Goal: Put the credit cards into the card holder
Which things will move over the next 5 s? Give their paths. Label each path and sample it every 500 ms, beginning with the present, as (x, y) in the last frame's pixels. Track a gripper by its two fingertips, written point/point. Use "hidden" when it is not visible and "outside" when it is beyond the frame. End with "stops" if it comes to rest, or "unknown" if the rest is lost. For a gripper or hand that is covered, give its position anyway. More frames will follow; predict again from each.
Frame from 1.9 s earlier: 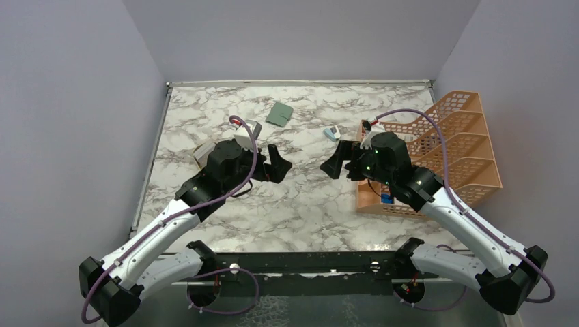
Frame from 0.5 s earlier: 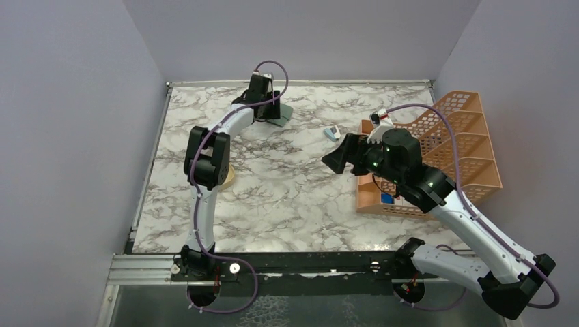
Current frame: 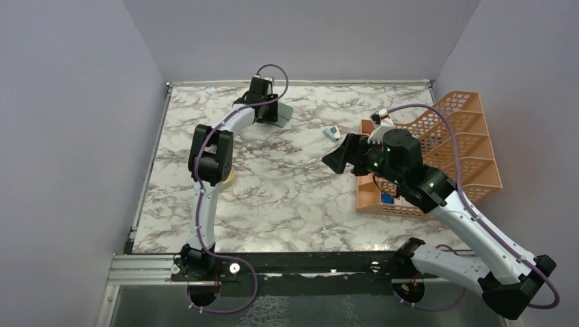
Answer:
green card holder: (280, 114) (281, 113) (275, 126) (272, 129) (272, 129) (272, 129) (277, 135) (291, 167) (296, 194) (297, 200) (297, 200)
robot's left gripper: (264, 118)/(275, 118) (270, 121)/(270, 121) (270, 143)/(270, 143) (264, 132)/(270, 131) (264, 111)/(274, 109) (267, 118)/(277, 117) (272, 124)/(279, 123) (289, 152)/(296, 152) (294, 183)/(301, 183) (273, 157)/(294, 158) (233, 148)/(260, 151)
robot's right gripper: (324, 157)/(346, 157) (324, 159)/(345, 159) (325, 162)/(346, 163) (325, 163)/(346, 164) (327, 164)/(348, 165) (328, 165)/(349, 165) (330, 165)/(351, 165) (330, 167)/(351, 167) (328, 175)/(348, 176) (318, 191)/(328, 192) (303, 196)/(312, 195)

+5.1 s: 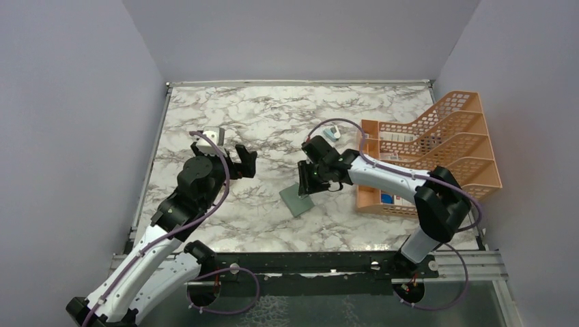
robot's left gripper: (227, 149)/(255, 151) (214, 151)/(243, 150) (214, 151)/(243, 150) (214, 152)/(243, 151) (217, 153)/(244, 151) (239, 166)/(258, 164) (255, 178)/(271, 176) (265, 185)/(277, 183) (270, 189)/(281, 187) (276, 192)/(287, 190) (277, 197)/(287, 195)
robot's right gripper: (300, 194)/(308, 193) (296, 199)/(303, 197) (297, 196)/(303, 194) (298, 197)/(304, 194) (301, 195)/(303, 194) (301, 193)/(303, 193) (297, 195)/(299, 195) (301, 195)/(303, 195) (319, 193)/(321, 193) (327, 192)/(329, 192) (332, 197)/(334, 197)

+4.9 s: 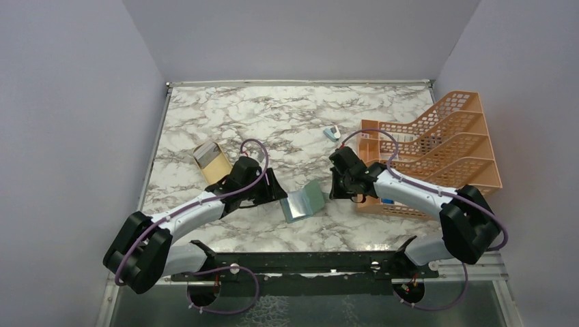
robot's left gripper: (277, 198)/(287, 195) (278, 201)/(286, 198) (282, 203)/(288, 201) (283, 204)/(290, 201) (282, 207)/(289, 204) (286, 205)/(294, 202) (291, 201)/(297, 198) (292, 202)/(298, 199) (292, 202)/(298, 199) (286, 196)/(295, 193) (285, 199)/(291, 197)
robot's right gripper: (332, 196)/(333, 196) (333, 200)/(335, 200) (334, 200)/(335, 200) (335, 200)/(337, 201) (338, 203)/(339, 203) (338, 203)/(340, 203) (337, 203)/(340, 203) (322, 186)/(330, 186) (312, 192)/(318, 192) (320, 202)/(326, 202) (322, 204)/(327, 204)

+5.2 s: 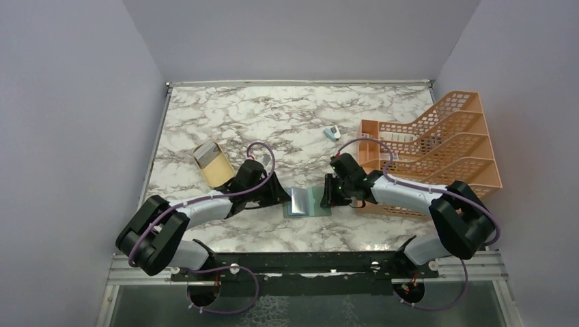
robot's right gripper: (322, 204)/(327, 204) (322, 204)/(328, 204) (322, 204)/(327, 204) (318, 203)/(327, 203) (302, 200)/(314, 201) (291, 208)/(305, 208) (300, 207)/(314, 207) (317, 209)/(331, 209) (299, 194)/(310, 194) (298, 207)/(307, 207) (301, 212)/(309, 212)

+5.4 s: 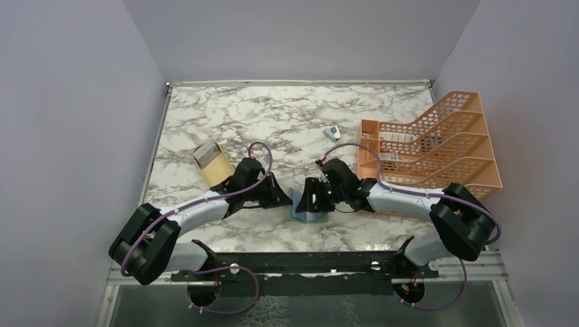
green card holder: (308, 207) (308, 207) (308, 208) (308, 208) (308, 208) (307, 208) (307, 208) (306, 208) (301, 200) (297, 201) (295, 204)
robot's right gripper: (297, 210)/(309, 211) (294, 210)/(306, 211) (294, 212)/(305, 213) (292, 212)/(305, 213) (293, 213)/(304, 213) (293, 213)/(303, 213) (294, 213)/(303, 214) (297, 213)/(304, 214) (302, 210)/(310, 210) (291, 202)/(305, 204) (283, 206)/(297, 208)

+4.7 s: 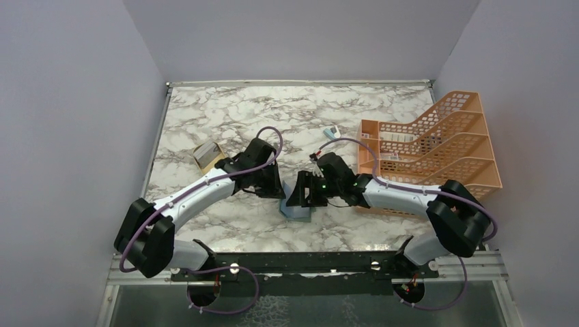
green card holder: (296, 203) (294, 205) (296, 204) (301, 205) (306, 210) stops
robot's left gripper: (284, 197)/(285, 197) (284, 197)/(284, 197) (284, 198)/(285, 197) (287, 198)/(288, 198) (289, 208)/(290, 207) (279, 202)/(289, 199) (247, 173)/(259, 169) (218, 149)/(233, 150) (200, 141)/(215, 144) (190, 141)/(204, 147) (194, 141)/(207, 149)
robot's right gripper: (287, 204)/(302, 205) (283, 208)/(298, 210) (303, 209)/(319, 210) (299, 196)/(311, 196) (299, 204)/(313, 204) (302, 207)/(319, 207) stops

